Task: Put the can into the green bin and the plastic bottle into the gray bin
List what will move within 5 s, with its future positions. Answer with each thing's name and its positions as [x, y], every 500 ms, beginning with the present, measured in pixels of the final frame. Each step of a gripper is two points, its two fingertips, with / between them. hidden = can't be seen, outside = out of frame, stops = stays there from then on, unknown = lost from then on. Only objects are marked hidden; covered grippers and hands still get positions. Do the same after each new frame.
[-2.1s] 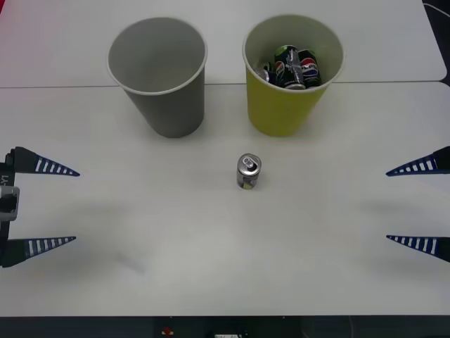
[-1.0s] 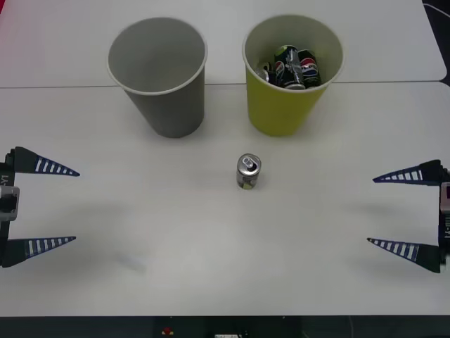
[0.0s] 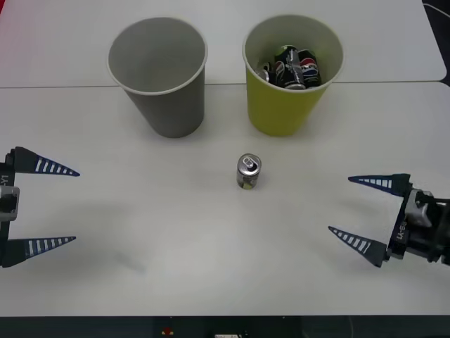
black and lime soda can: [248, 171] [248, 171] [248, 171] [248, 171] [248, 171] [248, 171] [248, 170] [247, 169] [251, 167] [261, 165] [277, 157]
robot's right gripper: [331, 226]/[349, 181] [313, 218]/[332, 178] [294, 206]/[315, 170] [269, 197]/[290, 164] [245, 193]/[266, 161] [228, 184]/[249, 153] [230, 179]/[244, 158] [235, 168]/[236, 166] [239, 167]/[240, 165] [249, 164]/[250, 162] [265, 156]/[266, 154]

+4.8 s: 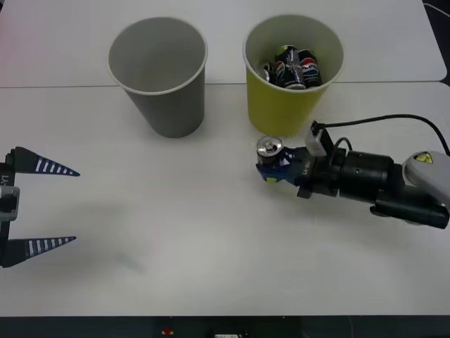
black and lime soda can: [271, 160] [287, 151] [301, 142] [323, 124] [344, 103] [358, 72] [344, 44] [319, 38] [308, 45] [310, 51] [311, 50]
robot's right gripper: [258, 159]/[260, 157] [274, 151]/[275, 149] [287, 141]/[288, 139] [309, 126]/[310, 124] [329, 105]/[330, 103] [342, 77]/[344, 75] [329, 50]/[331, 49] [304, 47]/[306, 46] [292, 45]/[302, 37] [280, 54]/[311, 29] [299, 35]/[326, 7]

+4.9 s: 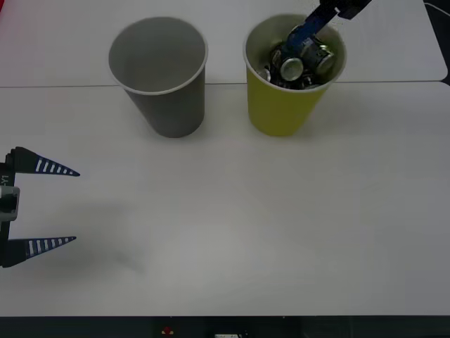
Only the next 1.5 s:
robot's right gripper: [295, 39]/[323, 11] [327, 47]/[347, 12] [356, 108]/[364, 56] [370, 163]/[370, 104]

